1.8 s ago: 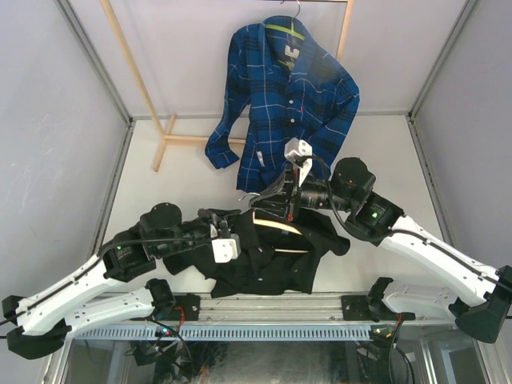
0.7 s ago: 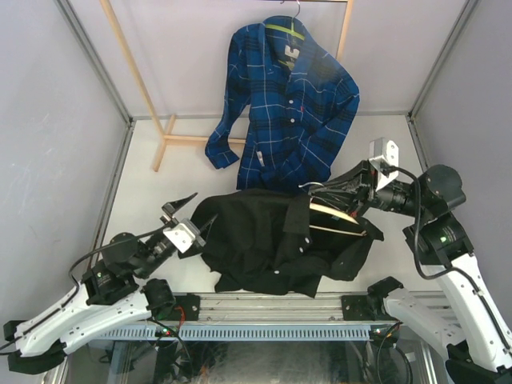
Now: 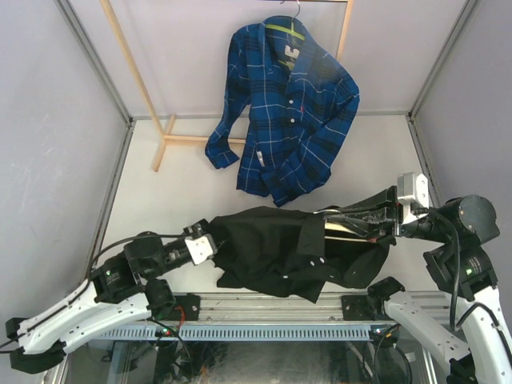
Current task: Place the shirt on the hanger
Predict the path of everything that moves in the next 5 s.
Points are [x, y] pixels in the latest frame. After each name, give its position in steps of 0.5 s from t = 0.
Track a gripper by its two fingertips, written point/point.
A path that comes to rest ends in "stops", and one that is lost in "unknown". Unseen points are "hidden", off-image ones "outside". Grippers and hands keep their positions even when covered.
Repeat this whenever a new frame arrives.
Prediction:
black shirt: [292, 250] [296, 250] [286, 245] [279, 241] [276, 239] [276, 224] [279, 222] [281, 237] [282, 248] [280, 252] [278, 250]
wooden hanger: [340, 230] [345, 233] [336, 230] [329, 226] [326, 222] [321, 195] [308, 187] [292, 206] [281, 222] [273, 228] [269, 226]
robot's left gripper: [224, 227]/[228, 238] [205, 209]/[205, 209] [181, 188]/[181, 188] [169, 179]/[169, 179] [161, 178]/[162, 178] [160, 177]/[189, 188] [195, 176]/[216, 192] [239, 182]/[247, 203] [257, 204]/[258, 223] [263, 216]/[263, 221] [262, 218]/[262, 218]
robot's right gripper: [325, 211]/[325, 210] [334, 212]/[334, 211] [332, 209]/[332, 208] [332, 207]/[332, 206] [331, 205]/[332, 204] [326, 169]/[327, 168] [309, 152]/[309, 151] [279, 190]/[279, 189] [269, 209]/[269, 208] [264, 219]/[264, 218] [267, 224]/[267, 214]

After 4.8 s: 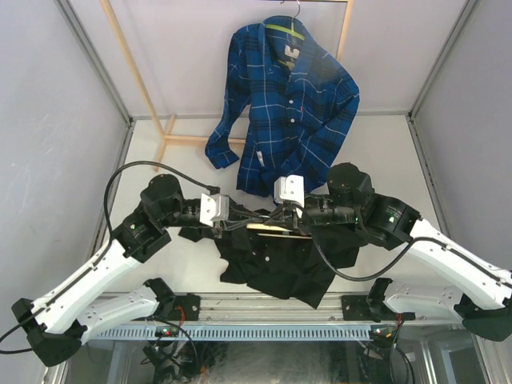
black shirt: [278, 251] [277, 248] [269, 235] [266, 224] [261, 192] [245, 189] [231, 205] [229, 209] [230, 222] [237, 226] [239, 227]
wooden hanger: [270, 229] [267, 223] [261, 193] [259, 177] [255, 136] [248, 141] [246, 161] [240, 166] [245, 195] [250, 204] [250, 207]
robot's left gripper: [263, 219]/[263, 219] [258, 207]/[258, 207] [246, 178]/[246, 178] [246, 159]/[246, 159] [233, 105]/[233, 105] [229, 100]/[229, 100] [238, 122]/[238, 122] [232, 128]/[232, 128] [243, 169]/[243, 169] [250, 184]/[250, 184] [253, 188]/[253, 188]
robot's right gripper: [264, 222]/[264, 221] [280, 213]/[287, 194] [297, 201]/[316, 189] [303, 173]/[307, 172] [309, 121]/[310, 121] [280, 141]/[281, 140] [260, 174]/[261, 173] [270, 198]/[276, 190] [291, 196]/[300, 178] [268, 203]/[270, 183] [253, 198]/[254, 189]

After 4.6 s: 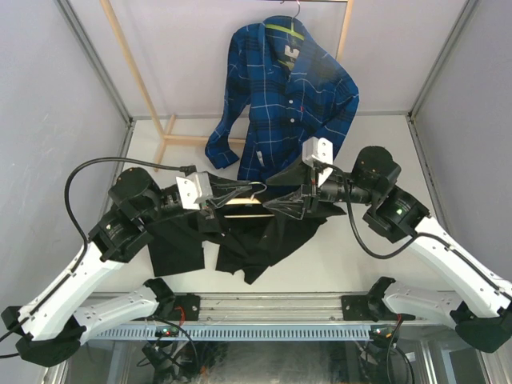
black shirt: [238, 226] [239, 228] [240, 229] [250, 221] [260, 214] [262, 214] [264, 214] [266, 214] [268, 214] [290, 177] [316, 147]
wooden hanger: [250, 205] [250, 207] [250, 210] [259, 194] [266, 179] [269, 180] [273, 181] [277, 181] [282, 179] [307, 131] [328, 95]
robot's left gripper: [251, 185]/[251, 185] [253, 188]/[253, 188] [252, 187]/[252, 187] [225, 166]/[240, 190] [212, 161]/[237, 171] [238, 175]/[243, 177] [244, 178]/[244, 178] [255, 200]/[255, 200] [253, 213]/[258, 217] [236, 196]/[260, 212] [242, 197]/[269, 213]
robot's right gripper: [264, 201]/[266, 182] [252, 197]/[252, 191] [245, 199]/[245, 197] [255, 184]/[255, 183] [273, 162]/[274, 162] [275, 161]/[275, 161] [275, 159]/[275, 158] [276, 157]/[277, 157] [281, 156]/[282, 155] [315, 88]/[316, 88] [333, 40]/[334, 39]

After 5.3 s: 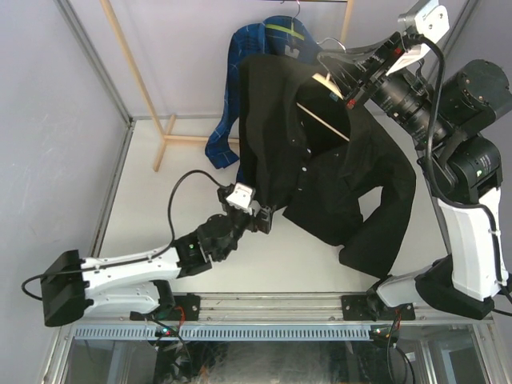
black shirt: [319, 156] [320, 157] [323, 161] [327, 173] [328, 193] [328, 213] [329, 228] [327, 233] [322, 234] [314, 236] [295, 239]
wooden hanger: [324, 98] [326, 102] [328, 106] [326, 121] [316, 152] [305, 184] [293, 211] [286, 222] [282, 230] [279, 235] [258, 243]
robot's left gripper: [247, 192]/[274, 204] [260, 198]/[266, 200] [255, 195]/[255, 195] [251, 198]/[254, 198] [221, 200]/[246, 202] [195, 173]/[223, 189] [238, 179]/[250, 208] [259, 202]/[261, 227] [264, 213]/[264, 224] [263, 222]/[263, 222] [246, 229]/[246, 229]
robot's right gripper: [325, 51]/[326, 50] [329, 53]/[330, 52] [331, 58]/[332, 57] [332, 59]/[333, 58] [329, 87]/[330, 86] [298, 146]/[298, 145] [268, 193]/[268, 192] [261, 218]/[261, 217] [260, 224]/[259, 223] [263, 232]/[261, 215] [291, 243]/[290, 216]

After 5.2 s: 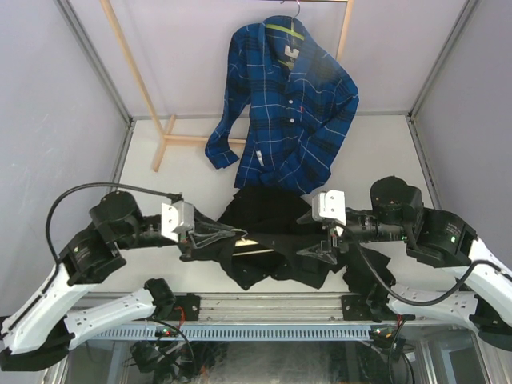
black shirt: [288, 241] [276, 249] [274, 248] [274, 240] [273, 230] [254, 164] [233, 98] [228, 127] [224, 149] [220, 135] [216, 120]
wooden hanger: [250, 246] [230, 252] [229, 250] [233, 222] [238, 188] [236, 106] [233, 27] [219, 57] [207, 81] [207, 66] [208, 52]
robot's left gripper: [235, 231]/[235, 231] [217, 238]/[217, 238] [216, 234]/[216, 234] [205, 194]/[218, 221] [166, 175]/[195, 185] [166, 193]/[193, 194] [154, 194]/[184, 194] [157, 197]/[188, 197] [172, 207]/[201, 209] [147, 211]/[178, 206] [143, 215]/[174, 209]
robot's right gripper: [296, 251]/[296, 223] [286, 257]/[286, 232] [283, 255]/[282, 250] [284, 247]/[284, 243] [280, 216]/[282, 213] [267, 148]/[270, 146] [269, 85]/[273, 83] [240, 114]/[243, 112] [234, 107]/[237, 106] [232, 74]/[234, 74] [226, 64]/[228, 64]

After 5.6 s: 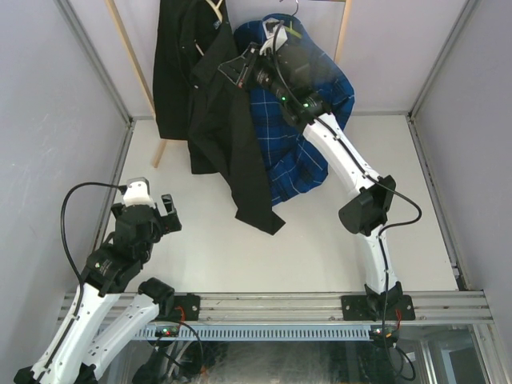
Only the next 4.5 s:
black shirt: [211, 102] [211, 103] [208, 106] [209, 109] [210, 113] [212, 116] [213, 117] [213, 115] [213, 111] [214, 110]
wooden hanger: [210, 34] [206, 34] [199, 37] [200, 41] [200, 46] [201, 50] [203, 51] [204, 50] [205, 44] [205, 42]
robot's right gripper: [224, 65]/[226, 65] [221, 68]/[223, 67] [218, 71]/[220, 71] [223, 67]/[225, 66] [223, 67]/[225, 67] [217, 88]/[219, 87] [221, 83]/[223, 82] [219, 87]/[221, 86] [224, 79]/[226, 78] [226, 75]/[228, 74]

